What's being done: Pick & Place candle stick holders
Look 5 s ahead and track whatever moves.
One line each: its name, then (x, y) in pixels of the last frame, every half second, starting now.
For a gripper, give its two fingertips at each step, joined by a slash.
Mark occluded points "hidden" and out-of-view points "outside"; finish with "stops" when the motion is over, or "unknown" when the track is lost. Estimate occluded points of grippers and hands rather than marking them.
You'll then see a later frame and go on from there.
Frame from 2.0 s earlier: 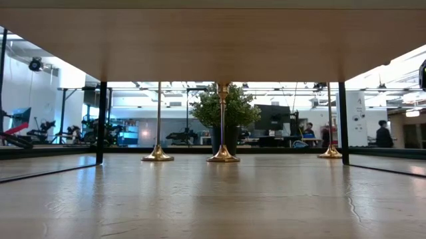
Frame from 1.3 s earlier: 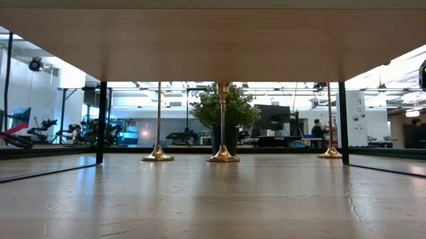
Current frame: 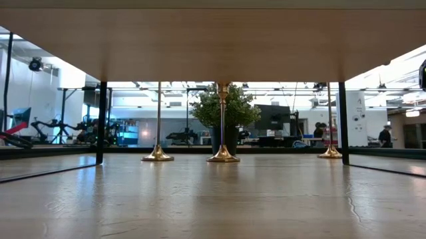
medium gold candlestick holder: (158, 112) (158, 112) (158, 112) (158, 112) (158, 112) (158, 112) (158, 112) (158, 112) (158, 112) (160, 105) (163, 94)
left gripper: outside outside outside outside outside outside (142, 74)/(167, 71) (150, 79)/(171, 75) (157, 80)/(170, 78) outside outside

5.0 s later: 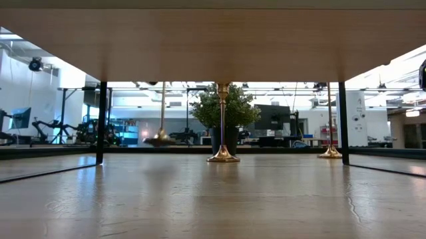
medium gold candlestick holder: (163, 94) (175, 47) hidden hidden hidden hidden hidden hidden hidden hidden hidden

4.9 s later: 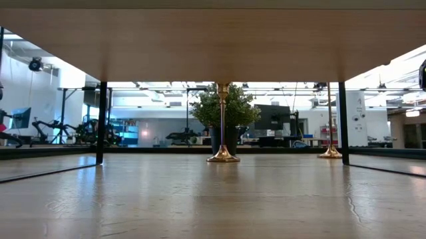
short gold candlestick holder: (223, 121) (223, 121) (223, 121) (223, 121) (223, 121) (223, 121) (223, 121) (222, 121) (220, 119) (218, 101) (218, 73)
left gripper: outside outside outside outside (192, 100)/(208, 96) (198, 106)/(214, 101) (211, 111)/(226, 106) (219, 110)/(231, 107) (221, 108)/(231, 104) (218, 95)/(226, 91) outside

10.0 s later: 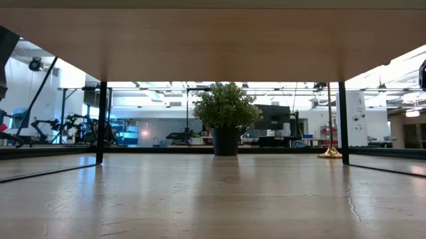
left gripper: outside outside outside outside outside outside outside outside (118, 82)/(134, 74) (131, 84)/(141, 77) (135, 85)/(144, 79)

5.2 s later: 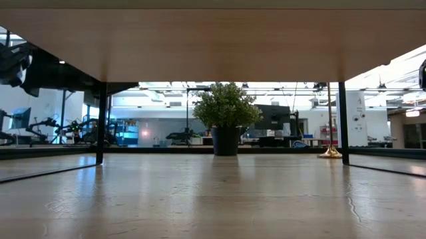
tall gold candlestick holder: (330, 110) (330, 110) (330, 110) (330, 110) (330, 110) (330, 110) (330, 110) (330, 110) (330, 110) (324, 93) (315, 60)
right gripper: outside outside outside (346, 70)/(358, 75) (344, 81)/(355, 84) (340, 88)/(351, 91) (333, 89)/(344, 91) (327, 94)/(336, 96) (323, 96)/(332, 98) (318, 83)/(327, 85) outside

